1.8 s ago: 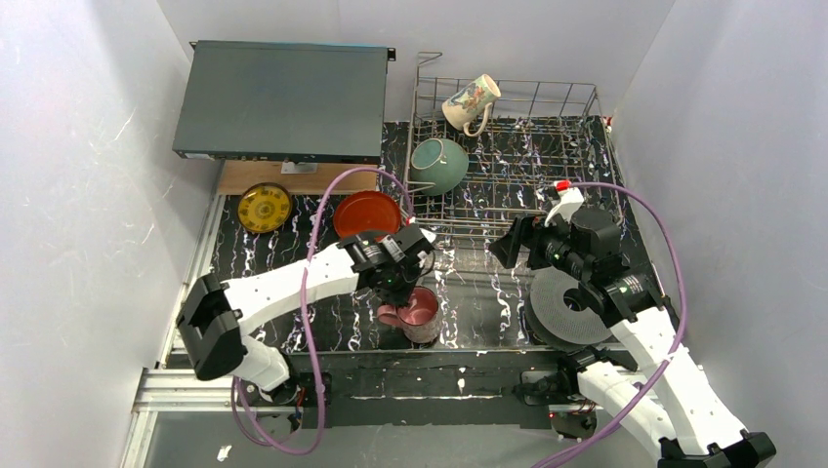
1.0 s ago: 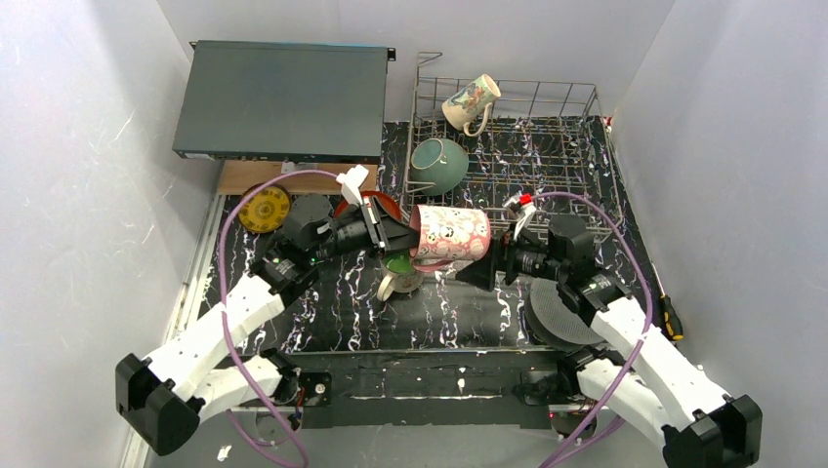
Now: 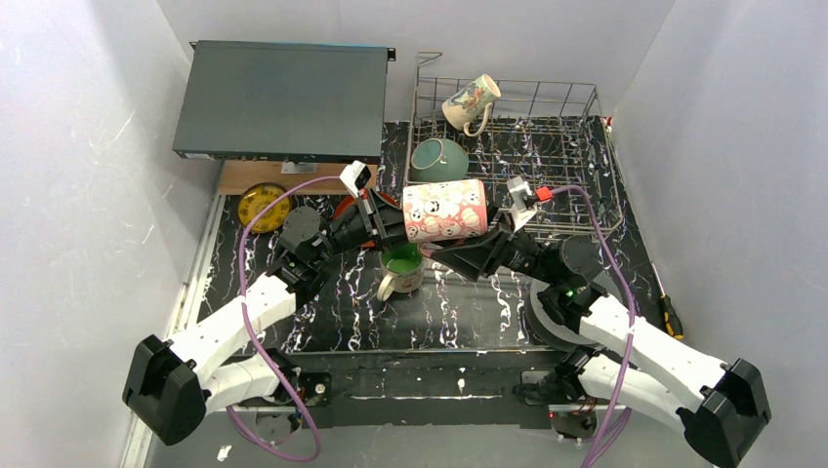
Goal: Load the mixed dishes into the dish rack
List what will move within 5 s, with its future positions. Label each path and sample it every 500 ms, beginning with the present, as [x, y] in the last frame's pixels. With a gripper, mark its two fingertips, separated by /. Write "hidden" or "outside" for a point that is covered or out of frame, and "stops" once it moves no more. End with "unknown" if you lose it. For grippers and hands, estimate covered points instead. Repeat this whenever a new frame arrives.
pink patterned mug: [445, 212] [439, 199] [430, 200] [463, 175] [492, 150] [505, 130] [503, 122] [499, 130] [495, 138] [490, 149] [486, 159]
left gripper: [417, 220]/[418, 233] [410, 213]/[413, 226] [401, 213]/[409, 232] [388, 223]/[403, 240] [377, 230]/[396, 246] [373, 232]/[390, 249] stops
right gripper: [428, 255]/[448, 243] [422, 237]/[434, 233] [416, 238]/[426, 233] [448, 212]/[458, 207] [480, 186]/[489, 182] [499, 164]/[507, 158] [499, 152]/[506, 145] [499, 157]/[506, 152] [498, 162]/[506, 158] [495, 171]/[503, 167] [492, 178]/[501, 176]

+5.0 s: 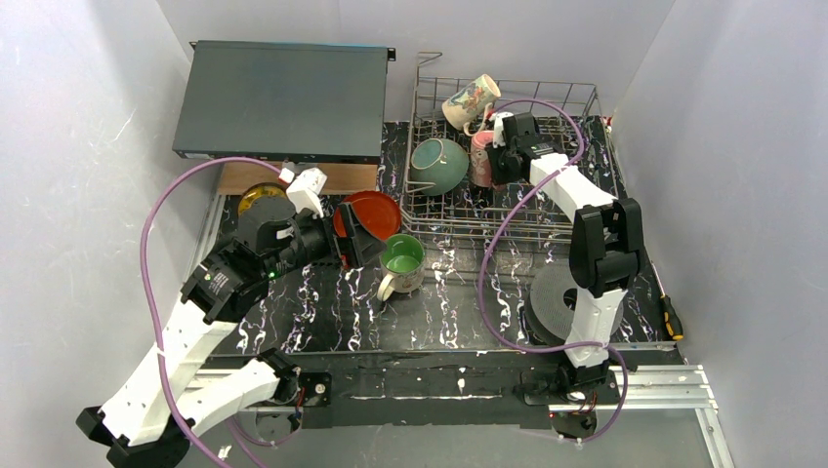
cream floral mug with green interior: [402, 264] [402, 264] [402, 264] [402, 264] [402, 264] [405, 261] [406, 261] [406, 261] [405, 267] [414, 249] [418, 203]
left gripper: [371, 230]/[386, 248] [371, 230]/[386, 248] [375, 242]/[388, 260] [380, 254]/[391, 272] [384, 252]/[391, 272] [389, 251]/[387, 270] [399, 250]/[390, 262] [400, 252]/[390, 260] [393, 257]/[383, 264] [391, 245]/[382, 256] [394, 206]/[394, 220]
right gripper: [492, 178]/[501, 176] [489, 175]/[503, 173] [487, 189]/[504, 197] [486, 203]/[505, 222] [483, 226]/[507, 249] [484, 231]/[510, 258] [485, 235]/[511, 261] [485, 240]/[511, 263] [483, 242]/[510, 265] [470, 251]/[502, 268] [448, 272]/[460, 252]

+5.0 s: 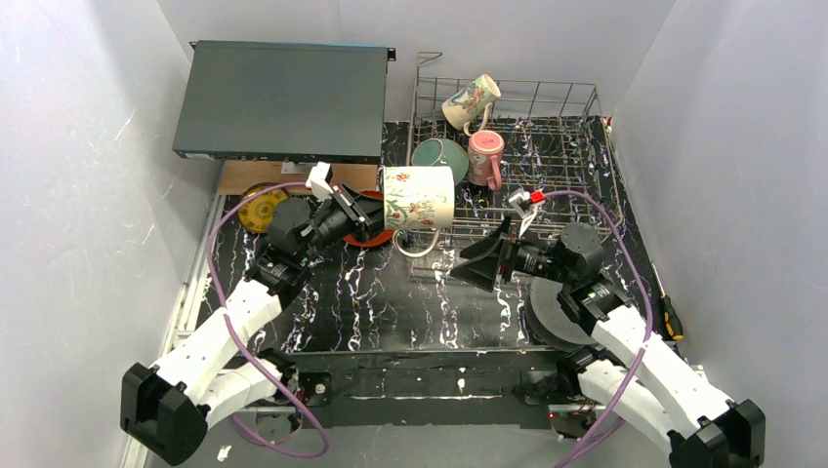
cream floral mug with green interior: [418, 203] [409, 199] [399, 196] [417, 185] [444, 173] [473, 160] [524, 144] [529, 143] [533, 142] [529, 150] [525, 157]
left gripper: [395, 206]/[395, 220] [385, 207]/[387, 221] [376, 209]/[380, 222] [378, 214]/[378, 230] [383, 221]/[377, 240] [388, 228]/[376, 250] [386, 234]/[367, 251] [389, 236]/[368, 253] stops
right gripper: [449, 273]/[461, 252] [422, 254]/[435, 240] [396, 236]/[410, 229] [412, 223]/[424, 218] [438, 211]/[448, 206] [467, 198]/[476, 193] [521, 182]/[530, 180] [526, 176]/[535, 174] [530, 169]/[540, 168] [527, 175]/[536, 173] [523, 179]/[534, 178]

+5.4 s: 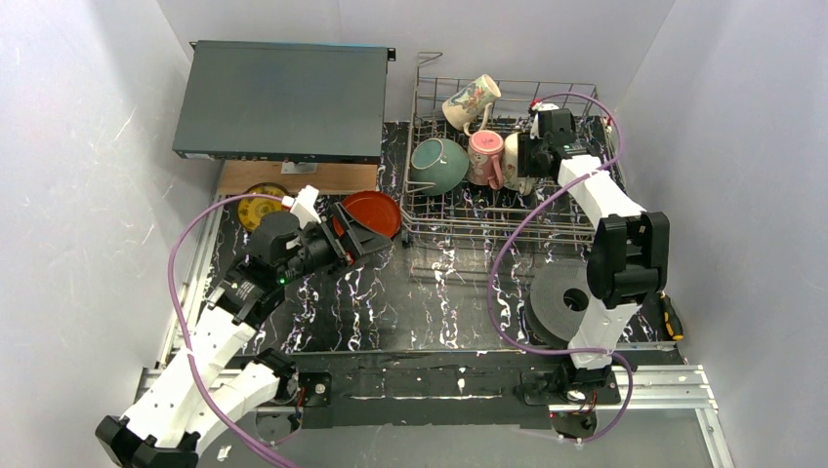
red plate: [367, 219] [367, 219] [367, 219] [367, 219] [367, 219] [367, 219] [363, 224] [352, 249] [365, 262] [381, 271] [387, 264]
left gripper: [392, 240]/[370, 257] [372, 262]/[358, 279] [367, 260]/[355, 279] [365, 254]/[353, 274] [364, 244]/[357, 257] [361, 237]/[357, 247] [355, 237]/[351, 247] [325, 269]/[325, 278] [333, 273]/[333, 281] [347, 274]/[344, 281] [349, 268]/[349, 277]
right gripper: [519, 175]/[536, 176] [513, 162]/[531, 167] [484, 193]/[507, 206] [450, 231]/[479, 255] [448, 239]/[477, 266] [454, 240]/[483, 267] [465, 244]/[491, 272] [460, 244]/[481, 268] [434, 257]/[449, 271] [406, 270]/[415, 275] [410, 261]/[418, 266]

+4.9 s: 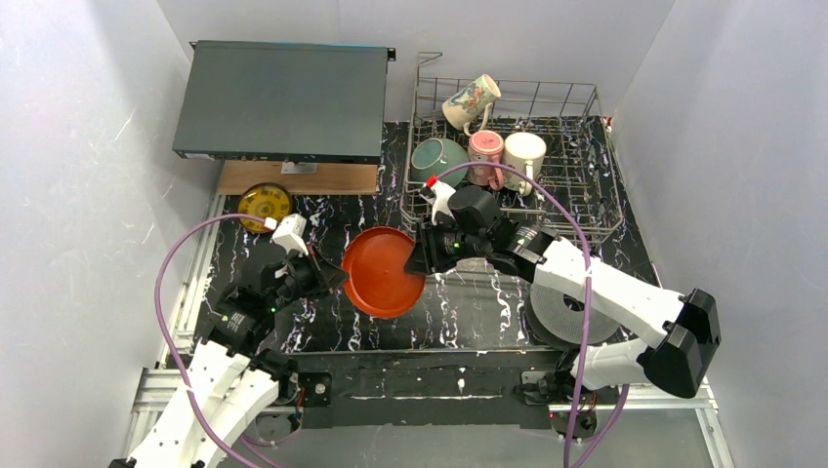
red plate: [383, 271] [401, 242] [498, 141] [560, 100] [587, 109] [579, 118] [582, 118] [581, 122] [572, 133] [572, 133] [578, 126]
left gripper: [349, 273]/[347, 281] [347, 252]/[357, 265] [349, 244]/[361, 259] [355, 239]/[367, 253] [363, 231]/[375, 246] stops
right gripper: [405, 268]/[413, 273] [424, 239]/[433, 245] [505, 152]/[514, 156] [557, 112]/[565, 114] [578, 112]/[587, 113] [571, 115]/[580, 115] [573, 115]/[583, 115] [573, 116]/[582, 116] [565, 118]/[576, 118] [563, 117]/[579, 117] [573, 111]/[583, 111]

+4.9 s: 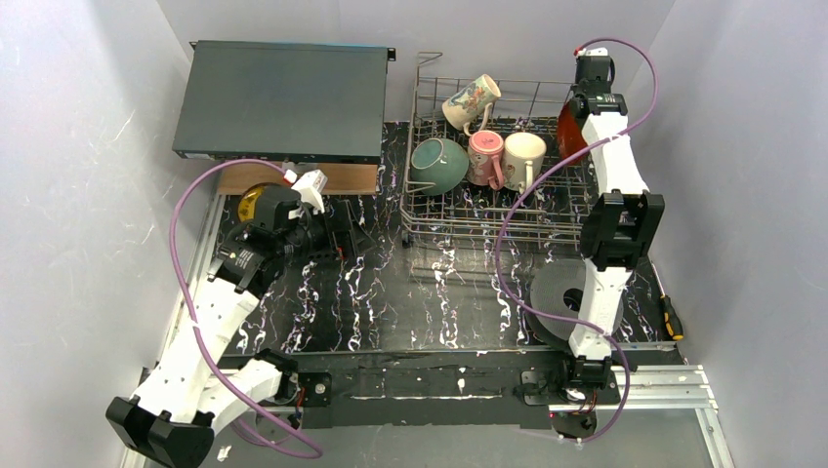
red plate: [576, 131] [585, 112] hidden [589, 107] [584, 111] [591, 103] [587, 107] [581, 118] stops
left gripper: [361, 229]/[373, 244] [361, 231]/[373, 247] [364, 233]/[375, 248] [364, 233]/[375, 248] [364, 233]/[375, 248] [361, 234]/[373, 251] [358, 241]/[370, 258] [357, 244]/[369, 261] [357, 244]/[369, 261] [357, 250]/[369, 265] [350, 250]/[363, 267]
right gripper: [573, 112]/[582, 112] [574, 107]/[585, 106] [580, 100]/[590, 97] [589, 105]/[600, 99] [586, 106]/[597, 101] [597, 99]/[607, 93] [593, 102]/[603, 95] [581, 111]/[592, 105] [570, 110]/[591, 105] [529, 132]/[554, 135] [476, 164]/[502, 179]

